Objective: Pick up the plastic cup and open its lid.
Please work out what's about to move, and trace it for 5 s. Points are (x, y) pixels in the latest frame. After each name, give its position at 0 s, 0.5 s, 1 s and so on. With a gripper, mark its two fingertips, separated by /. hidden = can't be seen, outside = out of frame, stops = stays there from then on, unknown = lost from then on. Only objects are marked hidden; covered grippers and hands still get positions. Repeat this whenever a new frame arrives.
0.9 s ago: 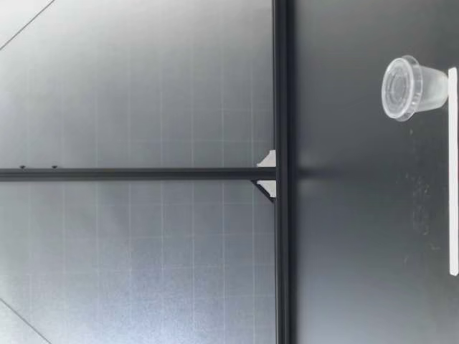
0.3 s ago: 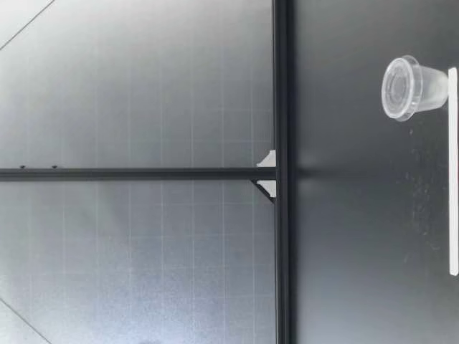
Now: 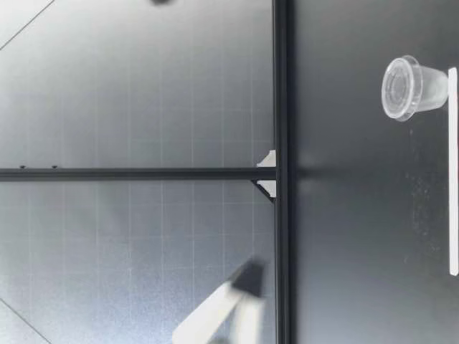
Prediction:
clear plastic cup with lid: (415, 88) (415, 88) (415, 88) (412, 87) (409, 87) (415, 80) (423, 71) (420, 69) (422, 73) (405, 84) (324, 124)
robot's left gripper: (254, 276)/(254, 276) (343, 191)/(350, 192) (377, 155)/(423, 153) (393, 120)/(442, 111) (397, 112)/(447, 102) (398, 105)/(448, 93) (397, 104)/(446, 92) (396, 97)/(443, 84) (402, 91)/(445, 78) (409, 88)/(435, 80) (375, 121)/(393, 117)
robot's right gripper: outside (246, 48)/(246, 48) (318, 70)/(318, 70) (340, 66)/(340, 66) (373, 52)/(373, 52) (382, 65)/(382, 65) (407, 36)/(407, 36) (401, 40)/(401, 40) (405, 41)/(405, 41) (404, 46)/(404, 46) (214, 57)/(214, 57)

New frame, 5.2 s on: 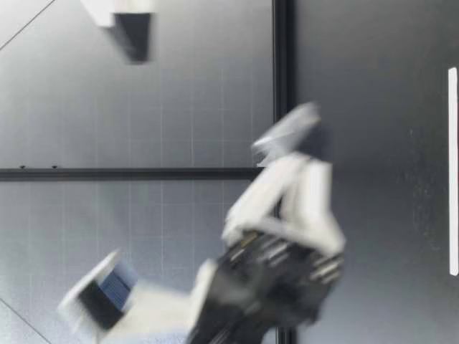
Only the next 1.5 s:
clear plastic cup with lid: (292, 140) (159, 183) (110, 199) (111, 196)
robot's left gripper: (293, 150)/(303, 148) (165, 196)/(158, 201) (125, 209)/(113, 216) (135, 201)/(124, 207)
robot's right gripper: (102, 43)/(102, 45) (138, 87)/(81, 105) (118, 131)/(48, 130) (112, 151)/(42, 148)

